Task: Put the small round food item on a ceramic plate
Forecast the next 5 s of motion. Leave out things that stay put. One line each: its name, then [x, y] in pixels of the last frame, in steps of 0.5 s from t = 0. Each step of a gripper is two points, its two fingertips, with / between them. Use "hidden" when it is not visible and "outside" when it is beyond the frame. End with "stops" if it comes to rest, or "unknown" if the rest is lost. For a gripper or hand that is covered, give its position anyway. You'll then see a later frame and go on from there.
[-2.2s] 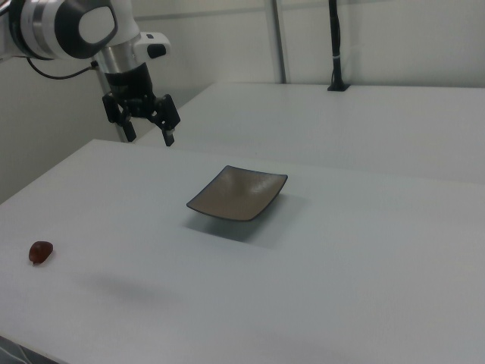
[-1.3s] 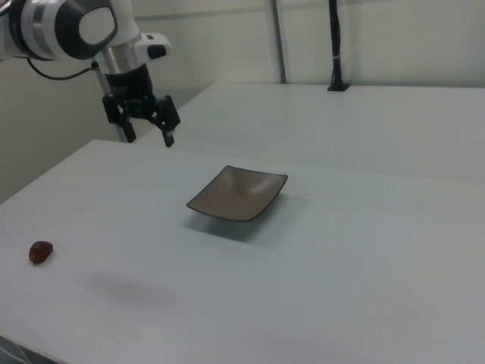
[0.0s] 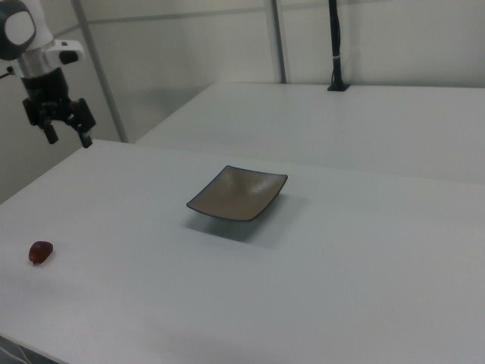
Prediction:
small reddish-brown food item: [40, 253] [40, 253] [40, 253] [40, 253] [40, 253] [40, 253] [41, 248] [43, 241] [55, 221] [76, 187] [99, 157]
gripper: [91, 146]/[59, 142] [50, 172]/[18, 169] [45, 197]/[13, 192] [43, 224]/[13, 220] [43, 244]/[15, 239] [52, 254]/[27, 250] [48, 258]/[36, 256] [45, 255]/[39, 254] [49, 226]/[43, 225] [76, 181]/[70, 180] [101, 164]/[95, 163]

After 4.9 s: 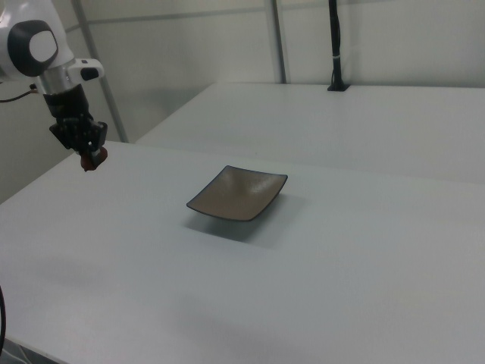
small reddish-brown food item: [94, 158] [130, 151] [165, 151] [198, 164] [231, 178] [237, 185] [237, 192] [236, 196] stops
gripper: [98, 165]/[91, 164] [127, 163]/[120, 162] [176, 151]/[168, 150] [222, 158]/[215, 157] [242, 181]/[235, 180] [239, 193]/[233, 192] [239, 200]/[231, 199] [246, 202]/[225, 199] [251, 182]/[221, 179] [222, 137]/[188, 136] [181, 118]/[146, 112]

